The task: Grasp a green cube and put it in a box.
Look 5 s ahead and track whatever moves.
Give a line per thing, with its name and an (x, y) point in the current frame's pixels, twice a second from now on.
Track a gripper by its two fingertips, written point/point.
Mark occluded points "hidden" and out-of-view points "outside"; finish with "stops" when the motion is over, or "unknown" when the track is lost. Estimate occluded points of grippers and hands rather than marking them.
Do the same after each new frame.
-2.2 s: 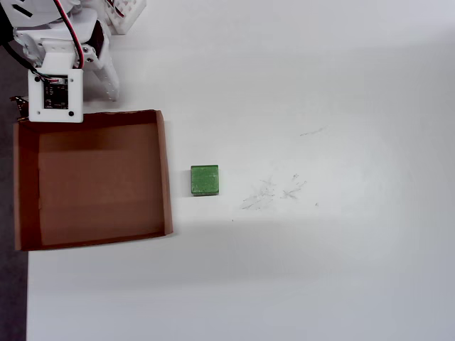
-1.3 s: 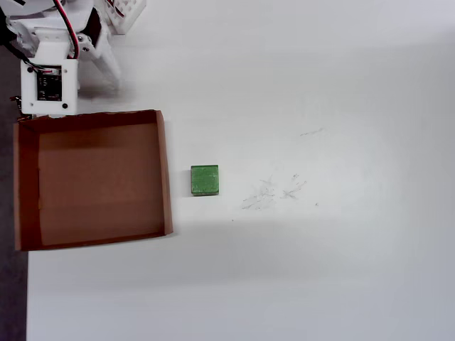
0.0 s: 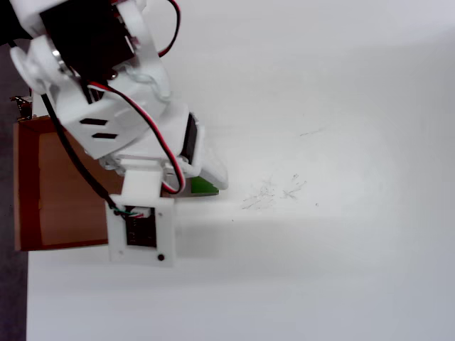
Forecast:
green cube: (205, 180) (205, 180) (205, 180) (205, 180) (204, 181) (202, 185) (198, 191) (189, 185) (137, 175) (103, 181) (99, 195)
white robot gripper: (224, 188)/(166, 193) (239, 183)/(187, 188) (237, 181)/(188, 184) (231, 181)/(189, 183) (224, 182)/(189, 184) (219, 186)/(187, 188) (215, 191)/(182, 193) (208, 183)/(171, 186) (157, 173)/(118, 177) (122, 179)/(84, 183) (118, 192)/(82, 196)

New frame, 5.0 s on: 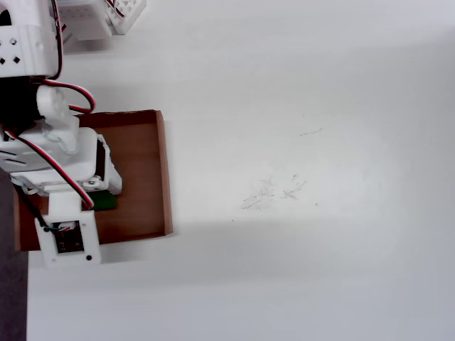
white robot gripper: (118, 192)/(82, 196) (124, 197)/(77, 198) (99, 156)/(46, 162) (90, 127)/(45, 134) (92, 105)/(64, 111) (94, 92)/(75, 98) (103, 96)/(77, 98) (117, 101)/(80, 99) (117, 102)/(80, 99) (110, 101)/(81, 99) (105, 100)/(81, 98)

